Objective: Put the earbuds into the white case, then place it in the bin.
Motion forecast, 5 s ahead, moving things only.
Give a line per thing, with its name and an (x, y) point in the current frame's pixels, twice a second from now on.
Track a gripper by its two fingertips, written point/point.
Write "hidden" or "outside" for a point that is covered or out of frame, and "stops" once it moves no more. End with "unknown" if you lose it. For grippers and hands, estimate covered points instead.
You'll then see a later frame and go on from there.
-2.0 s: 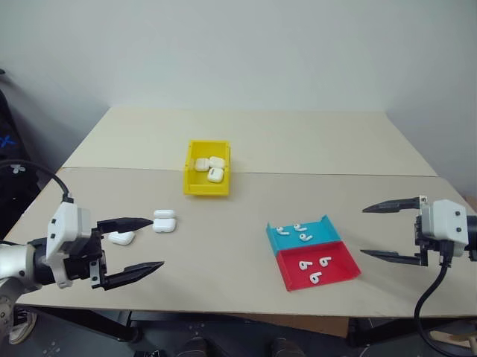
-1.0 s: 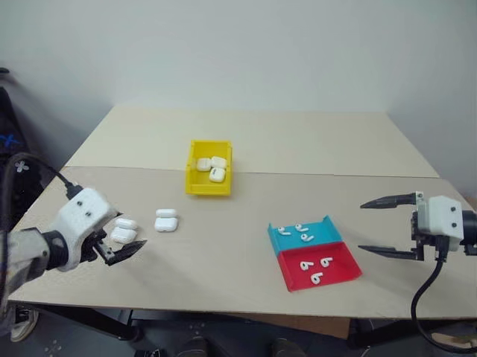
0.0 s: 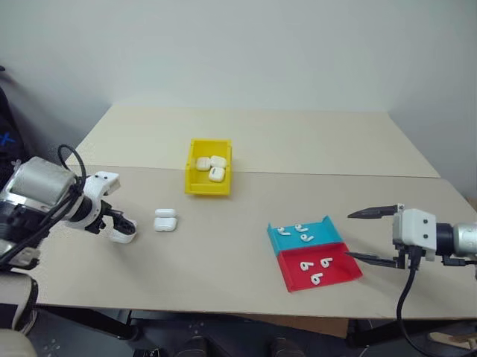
white earbud charging case: (123, 232) (123, 232) (123, 232) (124, 220) (159, 219) (204, 230) (234, 239) stops
left gripper: (116, 219)/(134, 231) (113, 225)/(134, 237) (113, 227)/(137, 239) (113, 217)/(133, 229) (152, 213)/(170, 231) (201, 218)/(217, 244) (233, 223)/(247, 254) stops
right gripper: (347, 216)/(345, 253) (347, 219)/(344, 255) (348, 219)/(344, 254) (349, 216)/(344, 252) (341, 231)/(341, 263) (331, 249)/(334, 276) (320, 263)/(326, 285) (315, 266)/(321, 286) (313, 266)/(320, 285) (312, 268)/(320, 284) (309, 268)/(319, 283)

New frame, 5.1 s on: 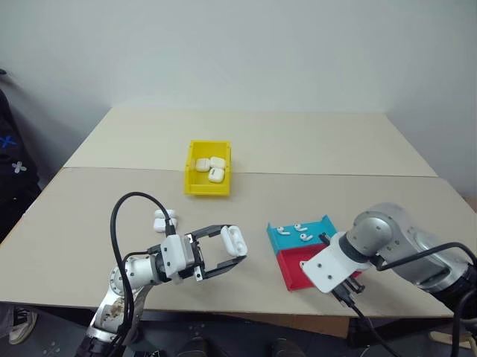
white earbud charging case: (234, 241) (235, 242) (236, 242) (236, 243) (236, 244) (236, 244) (241, 238) (252, 224) (263, 209) (271, 210) (277, 211)
white earbud: hidden hidden (318, 277) hidden hidden hidden hidden hidden (303, 166) (290, 173) (277, 190)
left gripper: (233, 225)/(247, 256) (234, 226)/(248, 257) (235, 227)/(249, 257) (235, 227)/(249, 258) (236, 228)/(249, 259) (236, 228)/(249, 259) (240, 223)/(254, 254) (250, 208)/(265, 242) (261, 193)/(277, 231) (268, 194)/(286, 234) (274, 195)/(291, 237)
right gripper: (309, 268)/(319, 283) (312, 268)/(320, 281) (314, 269)/(321, 281) (312, 271)/(319, 282) (313, 272)/(319, 281) (313, 273)/(318, 280) (311, 254)/(314, 262) (305, 206)/(305, 217) (298, 158)/(297, 173) (284, 164)/(283, 181) (271, 181)/(273, 199)

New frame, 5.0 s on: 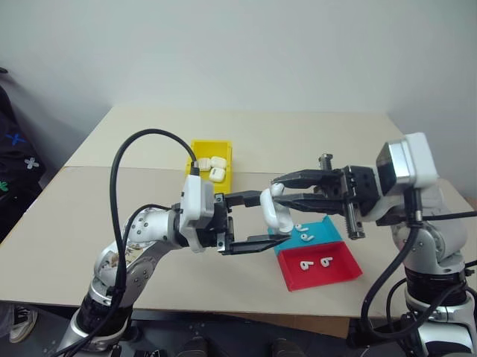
white earbud charging case: (277, 211) (275, 213) (275, 213) (264, 225) (234, 253) (236, 254) (239, 254) stops
white earbud: (277, 190) (277, 194) (278, 198) (266, 213) (236, 243) (238, 244) (241, 243) stops
left gripper: (274, 195)/(291, 237) (272, 196)/(290, 238) (272, 196)/(291, 238) (261, 208)/(277, 248) (233, 237)/(244, 271) (235, 238)/(247, 272) (238, 237)/(250, 271) stops
right gripper: (271, 181)/(273, 199) (271, 185)/(272, 202) (273, 186)/(275, 206) (283, 188)/(286, 211) (304, 196)/(309, 212) (300, 211)/(306, 225) (298, 219)/(304, 231) (297, 222)/(303, 233) stops

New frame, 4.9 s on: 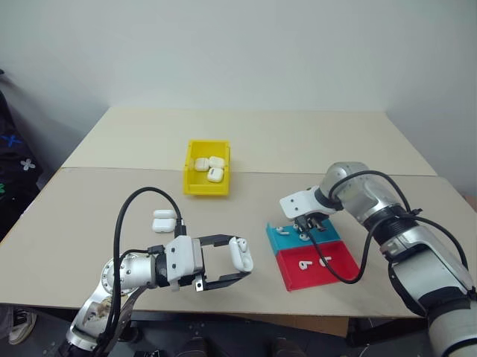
white earbud charging case: (241, 254) (242, 252) (243, 252) (242, 252) (242, 252) (242, 252) (242, 253) (243, 251) (251, 235) (274, 203) (279, 199)
white earbud: (243, 245) (244, 242) (244, 242) (244, 242) (243, 242) (243, 243) (244, 243) (245, 241) (253, 225) (277, 192) (281, 188)
white earbud: (298, 228) (297, 228) (297, 228) (297, 228) (297, 228) hidden hidden (297, 222) (305, 195) (325, 162) (300, 172)
left gripper: (239, 238)/(251, 272) (241, 235)/(252, 269) (241, 236)/(253, 269) (241, 236)/(252, 269) (240, 236)/(251, 269) (240, 236)/(252, 269) (241, 236)/(252, 270) (241, 234)/(254, 268) (248, 218)/(263, 253) (271, 185)/(290, 226) (275, 183)/(295, 223)
right gripper: (297, 225)/(300, 233) (298, 221)/(300, 229) (296, 220)/(299, 228) (295, 223)/(297, 231) (295, 224)/(297, 231) (294, 224)/(297, 231) (294, 224)/(297, 230) (294, 219)/(297, 226) (302, 190)/(304, 201) (323, 154)/(320, 168) (302, 162)/(297, 175)

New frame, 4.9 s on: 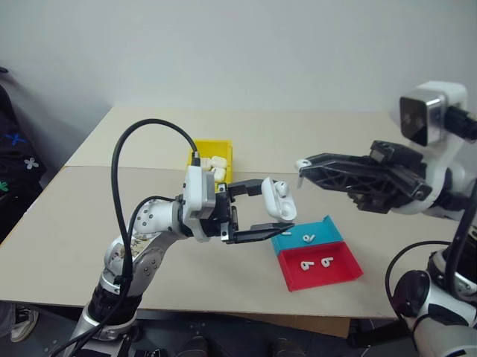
white earbud charging case: (279, 199) (278, 197) (279, 196) (277, 196) (278, 196) (287, 196) (287, 199) (284, 195) (263, 162) (209, 156) (206, 173)
white earbud: (303, 169) (289, 182) (289, 188) (287, 195) (289, 201) (295, 204) (294, 205) hidden hidden hidden hidden
left gripper: (275, 183)/(295, 224) (274, 181)/(294, 221) (274, 181)/(295, 219) (274, 181)/(294, 219) (274, 180)/(293, 218) (283, 180)/(300, 217) (280, 185)/(296, 219) (277, 182)/(293, 213) (255, 152)/(275, 174) (200, 152)/(222, 153) (198, 162)/(224, 167)
right gripper: (305, 159)/(300, 172) (292, 173)/(285, 185) (291, 180)/(285, 193) (288, 187)/(283, 201) (286, 184)/(284, 197) (284, 163)/(283, 168) (257, 188)/(258, 193) (273, 174)/(273, 179) (307, 109)/(306, 114) (303, 165)/(304, 168) (305, 179)/(305, 182)

